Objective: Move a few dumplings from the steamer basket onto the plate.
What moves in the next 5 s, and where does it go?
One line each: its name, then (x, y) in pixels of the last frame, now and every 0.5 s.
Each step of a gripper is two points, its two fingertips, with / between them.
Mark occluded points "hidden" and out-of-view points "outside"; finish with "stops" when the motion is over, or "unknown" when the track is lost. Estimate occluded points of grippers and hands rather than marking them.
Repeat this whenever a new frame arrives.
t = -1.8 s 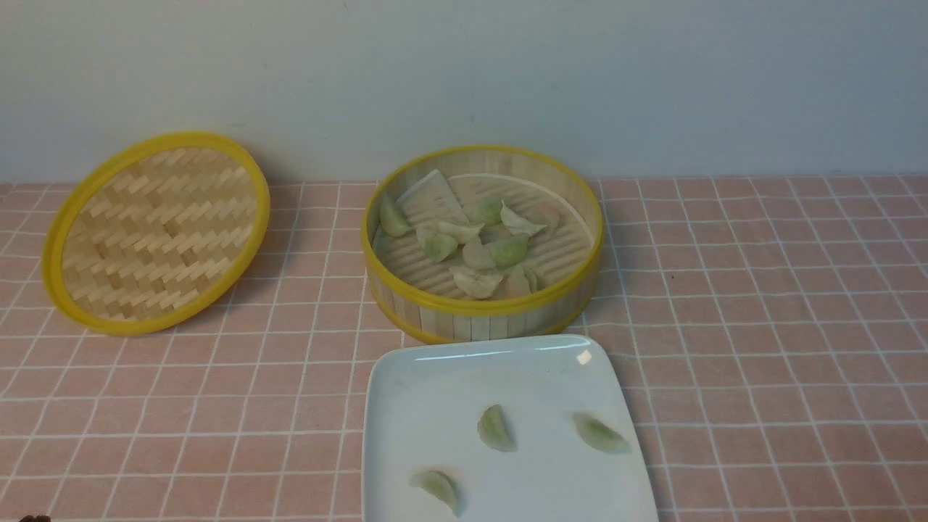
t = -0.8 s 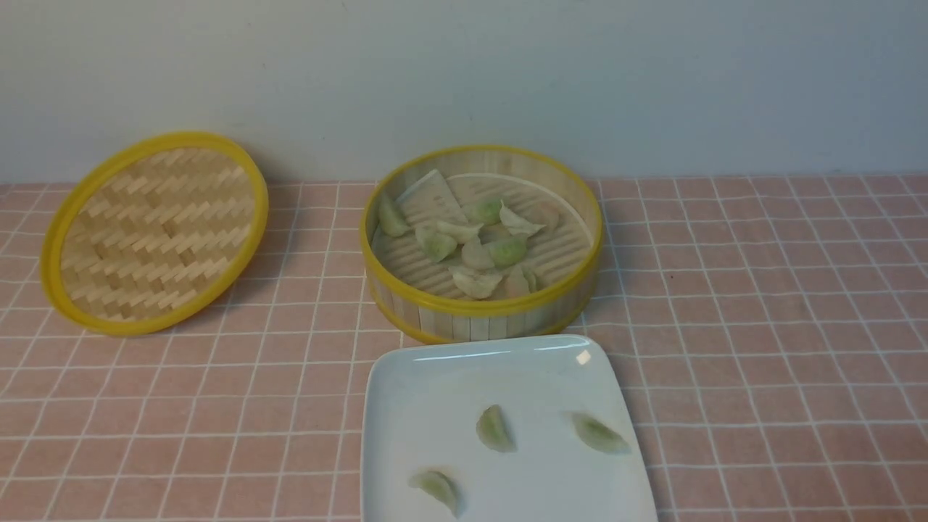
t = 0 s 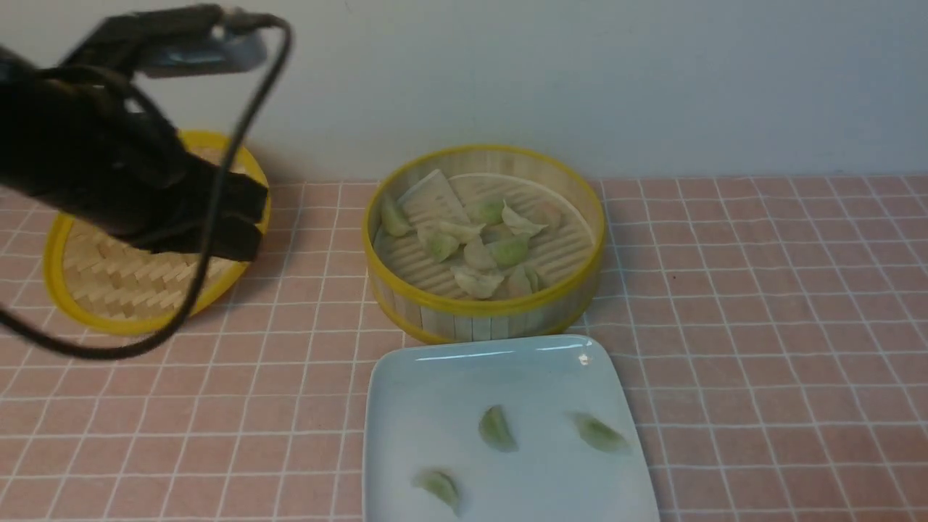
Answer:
green dumpling: (436, 242) (436, 242) (436, 242) hidden (451, 220) (440, 319) (436, 413) (457, 476) stops
white dumpling: (476, 283) (476, 283) (476, 283) (481, 283) (480, 283) (480, 283) (480, 283) (480, 283) (482, 284) (483, 283) (474, 233)
green dumpling: (438, 489) (438, 489) (438, 489) (438, 489) (438, 489) (438, 489) (436, 494) (429, 518) stops
robot's left gripper: (253, 248)/(253, 248) (390, 217)/(390, 217) (418, 216)/(457, 234) (433, 237)/(463, 252) (450, 204)/(466, 212) (413, 220)/(433, 228) (422, 399)/(459, 422) (458, 221)/(507, 244) (468, 264)/(513, 283) (473, 265)/(479, 267) (477, 205)/(478, 205)

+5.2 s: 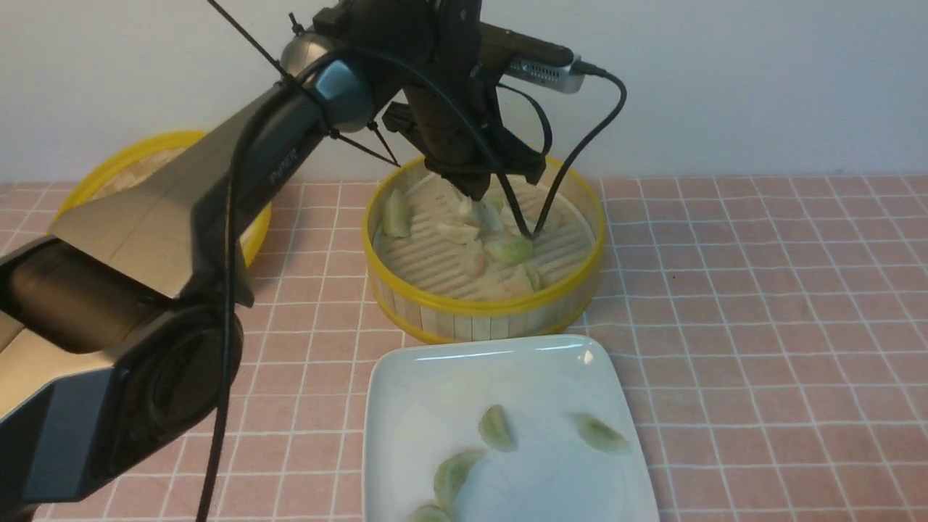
white dumpling: (470, 209) (428, 354) (417, 391) (414, 400) (411, 410) stops
pale pink dumpling: (474, 260) (474, 260) hidden hidden hidden hidden hidden (451, 431) (456, 435) (464, 441) (465, 442)
robot's left gripper: (477, 186)/(478, 187) (420, 309)/(421, 309) (430, 375)/(448, 382) (428, 175)/(468, 188) (457, 249)/(492, 259) (469, 260)/(483, 263) (434, 227)/(451, 233) (450, 393)/(469, 403) (458, 332)/(471, 339) (374, 173)/(374, 173) (184, 289)/(184, 289)

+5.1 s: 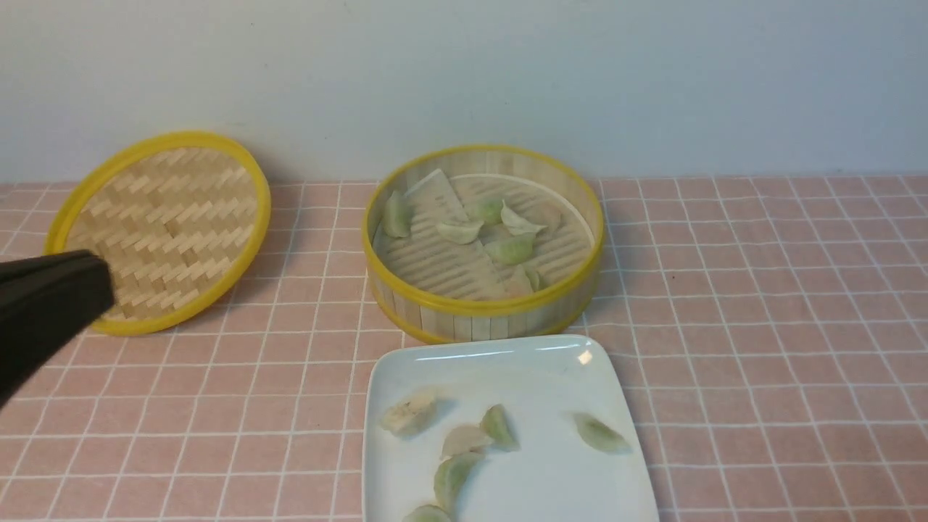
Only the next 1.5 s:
robot's left gripper: (111, 283)/(111, 283) (6, 442)/(6, 442) outside outside

